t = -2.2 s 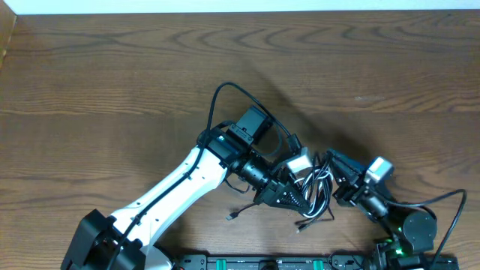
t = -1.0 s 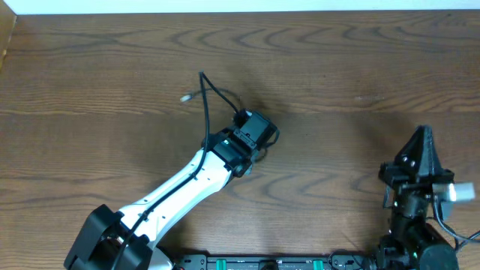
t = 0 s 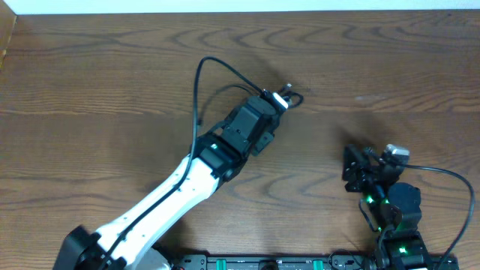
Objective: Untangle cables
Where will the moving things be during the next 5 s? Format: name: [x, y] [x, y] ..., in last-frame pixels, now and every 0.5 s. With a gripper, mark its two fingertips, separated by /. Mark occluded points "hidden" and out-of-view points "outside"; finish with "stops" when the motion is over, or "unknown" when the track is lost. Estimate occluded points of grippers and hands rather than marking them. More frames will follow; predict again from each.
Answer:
black cable: [269, 105] [279, 111] [275, 113] [285, 128] [302, 142] [304, 132] [295, 124] [286, 120] [291, 126] [278, 142] [275, 148]
white cable: [273, 106] [275, 106] [269, 106] [282, 123] [297, 140] [301, 131] [295, 115] [287, 104] [296, 111] [282, 127] [279, 134]
robot's left gripper: [259, 118]/[261, 120] [254, 111]/[256, 112] [263, 122]/[264, 122] [268, 133]/[269, 134] [284, 149]/[285, 150] [289, 138]/[290, 139] [284, 126]/[285, 127] [278, 112]/[279, 112] [288, 119]/[290, 119] [273, 136]/[274, 137] [262, 144]/[264, 145]
robot's right gripper: [344, 149]/[360, 151] [315, 167]/[335, 164] [307, 173]/[323, 160] [313, 166]/[319, 156] [316, 161]/[320, 155] [302, 169]/[305, 164] [288, 174]/[290, 171] [279, 176]/[279, 176] [276, 173]/[276, 173] [281, 167]/[281, 167] [296, 158]/[296, 158]

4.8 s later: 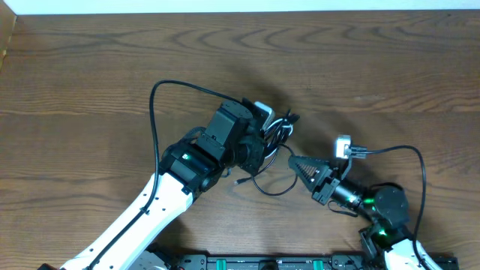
black cable: [273, 149] [277, 147] [276, 135] [284, 134] [287, 135] [283, 133] [283, 126] [286, 122] [292, 123] [294, 126] [294, 129]
white cable: [277, 135] [281, 133] [279, 125] [285, 126] [288, 128] [284, 126] [284, 120] [286, 116] [292, 115] [296, 118] [296, 121]
robot's left gripper: [265, 144]/[267, 145] [268, 142]/[269, 143] [272, 132]/[273, 133] [272, 131]/[273, 132] [278, 137]/[279, 138] [271, 132]/[273, 133] [258, 120]/[260, 121] [279, 121]/[280, 122] [287, 127]/[288, 127] stops
robot's right gripper: [290, 159]/[290, 159] [293, 164]/[293, 164] [289, 174]/[293, 171] [301, 157]/[306, 157] [293, 159]/[298, 157] [293, 162]/[298, 159] [299, 164]/[304, 162] [298, 155]/[306, 153] [296, 151]/[303, 146] [288, 153]/[293, 149] [290, 152]/[290, 152]

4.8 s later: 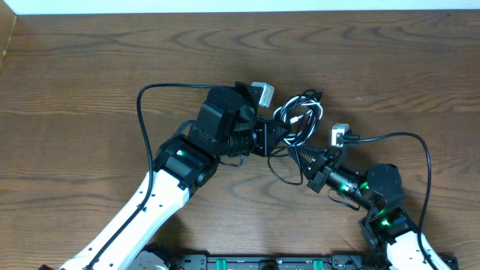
black cable: [295, 127] [291, 132] [290, 137] [298, 145] [300, 150] [292, 150] [286, 149] [288, 153] stops
white cable: [299, 120] [292, 123] [289, 129] [296, 143] [296, 147] [289, 147] [284, 146] [286, 151] stops
robot's left gripper: [289, 129]/[291, 129] [275, 126]/[276, 127] [281, 137]/[282, 138] [285, 158]/[286, 160] [281, 158]/[282, 159] [273, 154]/[274, 155] [271, 153]/[272, 155] [274, 158]/[275, 160] [275, 159]/[276, 161] [276, 159]/[277, 161] [281, 164]/[282, 166]
robot's right gripper: [290, 148]/[290, 148] [291, 158]/[291, 158] [300, 152]/[300, 152] [303, 145]/[303, 145] [305, 147]/[305, 147] [310, 141]/[310, 141] [308, 144]/[311, 141] [321, 134]/[323, 136] [320, 135]/[317, 141] [317, 136]/[312, 140] [301, 136]/[299, 140]

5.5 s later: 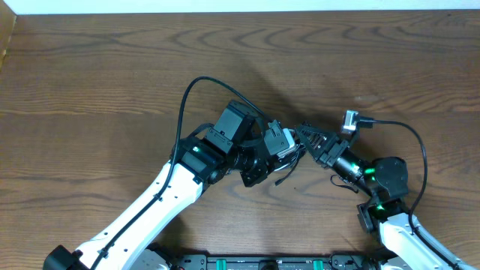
black cable: [291, 150] [289, 149] [242, 124] [257, 121] [265, 136] [269, 166] [276, 172] [280, 172] [275, 166] [270, 161] [269, 156]
white cable: [288, 151] [289, 143] [240, 121] [259, 114] [267, 130] [273, 165] [281, 168] [288, 164] [283, 159] [279, 153] [277, 148]
robot's left gripper: [281, 164]/[281, 166] [280, 159]/[281, 161] [236, 139]/[238, 139] [257, 129]/[259, 130] [251, 134]/[252, 136] [263, 174]/[264, 176] [278, 177]/[279, 179] [282, 181]/[282, 183] [275, 201]/[275, 203] [272, 180]/[272, 183] [280, 153]/[280, 155]
robot's right gripper: [298, 128]/[298, 128] [301, 132]/[301, 132] [332, 131]/[332, 131] [318, 126]/[318, 126] [298, 132]/[299, 131] [290, 143]/[298, 132] [293, 139]/[293, 139] [315, 122]/[315, 122] [349, 123]/[351, 124] [324, 124]/[350, 128] [303, 145]/[330, 141]

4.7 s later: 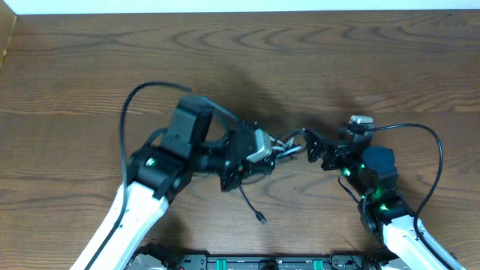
black cable: [269, 159] [269, 154] [270, 149] [253, 156] [246, 155] [262, 164] [276, 174] [278, 177] [275, 178] [269, 172] [273, 167]
white cable: [277, 151] [276, 146] [275, 141] [270, 138] [265, 140] [278, 153] [291, 164] [294, 166] [293, 167] [287, 160] hidden
robot's left gripper: [274, 163]/[274, 165] [277, 147]/[277, 149] [268, 145]/[268, 147] [271, 150]/[272, 151] [272, 147]/[273, 149] [292, 163]/[293, 165] [302, 176]/[303, 177] [301, 175]/[301, 177] [295, 178]/[295, 179] [289, 170]/[289, 172] [296, 179]/[296, 181]
robot's right gripper: [305, 133]/[334, 131] [309, 145]/[337, 142] [314, 149]/[342, 146] [310, 155]/[337, 152] [304, 160]/[326, 150] [304, 157]/[320, 146] [303, 150]/[315, 141] [300, 145]/[300, 145] [324, 127]/[324, 127] [312, 147]/[316, 146] [305, 154]/[308, 154]

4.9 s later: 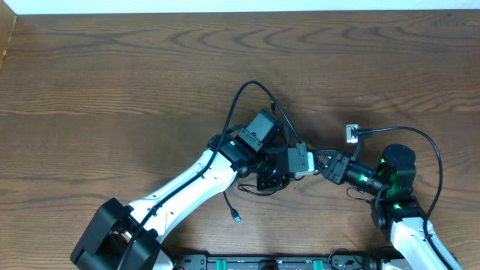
black cable: [273, 167] [275, 167] [278, 167] [282, 166] [286, 159] [289, 132] [243, 103] [289, 128] [296, 139] [297, 142] [297, 143]
white cable: hidden hidden hidden hidden hidden [267, 121] [234, 104] [279, 122] [287, 130] [290, 134] [278, 130]
robot's left gripper: [296, 179]/[296, 181] [295, 178]/[295, 180] [298, 183]/[298, 184] [291, 188]/[291, 190] [276, 174]/[276, 176] [262, 124]/[263, 125] [224, 111]/[225, 111] [269, 120]/[270, 121] [279, 129]/[280, 130] [284, 133]/[284, 134] [268, 126]/[268, 127]
robot's right gripper: [306, 153]/[309, 153] [304, 157]/[306, 158] [303, 160]/[304, 161] [307, 140]/[307, 140] [331, 125]/[331, 125] [353, 129]/[353, 129] [379, 140]/[379, 140] [375, 137]/[378, 142] [353, 135]/[357, 138] [336, 141]/[337, 143] [355, 163]/[355, 163]

